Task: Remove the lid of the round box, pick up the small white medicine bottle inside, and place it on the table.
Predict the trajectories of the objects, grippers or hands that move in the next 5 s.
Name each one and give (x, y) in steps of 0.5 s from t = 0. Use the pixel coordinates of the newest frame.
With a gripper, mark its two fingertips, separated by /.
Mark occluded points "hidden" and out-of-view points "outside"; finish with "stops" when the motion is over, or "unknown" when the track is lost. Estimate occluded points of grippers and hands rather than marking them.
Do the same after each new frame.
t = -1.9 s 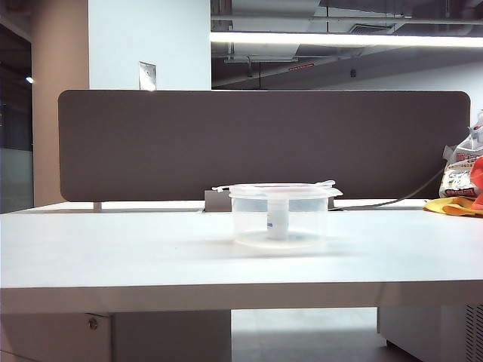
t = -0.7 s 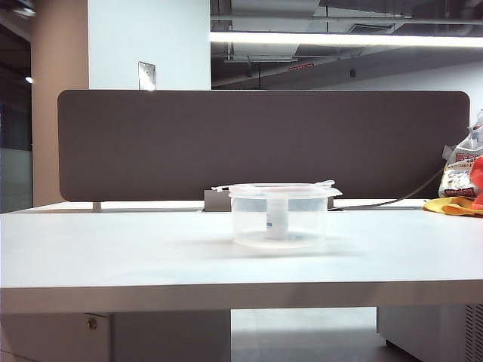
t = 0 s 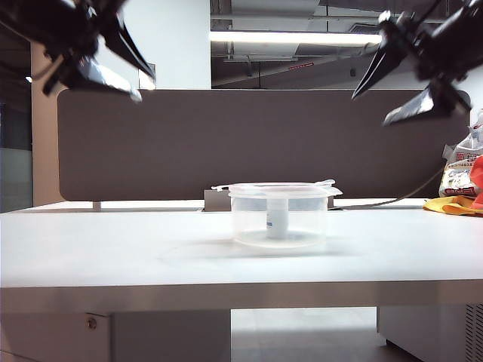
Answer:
translucent round lid: (278, 189) (278, 189) (278, 189) (276, 189) (275, 188) (273, 174) (270, 159) (186, 153) (156, 150) (128, 198) (130, 234)
robot's left gripper: (139, 96)/(155, 79) (173, 169)/(187, 152) (198, 193)/(219, 165) (217, 193)/(234, 167) (221, 187)/(227, 178) (223, 181)/(226, 176) (223, 155)/(225, 151) (154, 159)/(156, 156) (118, 168)/(121, 165) (105, 175)/(108, 172) (91, 176)/(123, 153)
robot's right gripper: (352, 96)/(382, 125) (329, 137)/(349, 169) (327, 165)/(345, 194) (315, 165)/(327, 186) (319, 175)/(323, 181) (316, 163)/(318, 167) (313, 150)/(315, 154) (242, 129)/(243, 133) (174, 89)/(185, 137) (180, 84)/(189, 135) (198, 58)/(205, 106)

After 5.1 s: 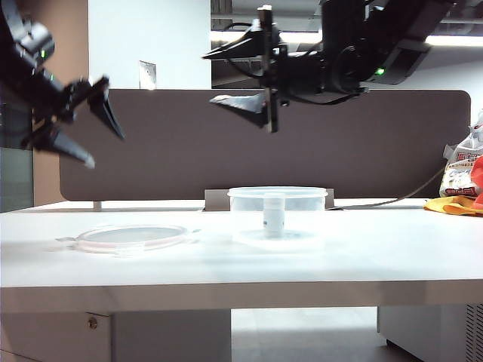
robot's left gripper: (93, 162)/(124, 140) (145, 88)/(169, 76) (213, 72)/(227, 63) (199, 81)/(208, 77) (196, 83)/(205, 80) (191, 93)/(199, 90) (185, 101)/(195, 98) (182, 103)/(192, 100) stops
robot's right gripper: (206, 55)/(213, 100) (282, 26)/(286, 56) (373, 63)/(378, 70) (387, 89)/(389, 90) (316, 50)/(319, 50) (284, 102)/(301, 102) (268, 173)/(294, 170) (247, 176)/(286, 178) (250, 186)/(291, 190) (255, 202)/(286, 206) (259, 200)/(279, 203)

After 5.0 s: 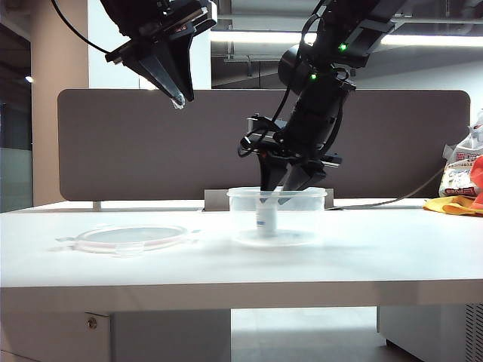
small white medicine bottle: (266, 215) (267, 215) (267, 214) (267, 214) (266, 209) (271, 170) (342, 166) (363, 188) (370, 214) (373, 217) (373, 217)
robot's left gripper: (182, 104)/(191, 100) (180, 105)/(189, 102) (179, 106)/(189, 102) (178, 106)/(188, 102) (178, 106)/(188, 103) (178, 106)/(188, 103) (201, 42)/(210, 34) outside outside outside (127, 27)/(136, 23)
robot's right gripper: (259, 200)/(278, 203) (252, 198)/(283, 201) (246, 189)/(276, 193) (248, 203)/(278, 205) (255, 203)/(272, 204) (261, 159)/(277, 160) (332, 157)/(349, 157) (352, 178)/(370, 179) (354, 204)/(375, 206) (349, 185)/(389, 188) (366, 76)/(407, 85)

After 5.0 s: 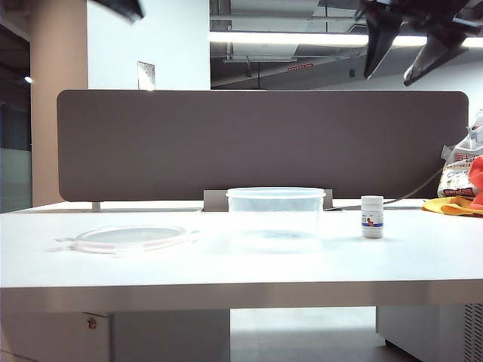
robot's left gripper: (132, 23)/(140, 20) (47, 74)/(58, 69) outside outside outside outside outside outside outside stops
robot's right gripper: (365, 77)/(405, 86) (448, 100)/(468, 108) outside outside outside outside outside outside outside outside outside

